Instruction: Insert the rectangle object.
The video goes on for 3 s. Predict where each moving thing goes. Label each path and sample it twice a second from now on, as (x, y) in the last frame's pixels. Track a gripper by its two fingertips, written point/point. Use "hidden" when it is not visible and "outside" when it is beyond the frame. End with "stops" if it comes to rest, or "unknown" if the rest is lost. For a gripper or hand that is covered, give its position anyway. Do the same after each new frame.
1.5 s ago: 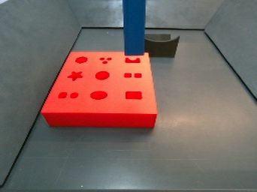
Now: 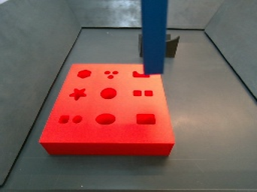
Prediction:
blue rectangular peg: (155, 29) (160, 33) (165, 41) (162, 63) (153, 75) (145, 84) (143, 103)
robot gripper: outside outside outside (145, 51)/(179, 47) (137, 59)/(170, 57) (129, 69)/(160, 66) (129, 87)/(157, 85)

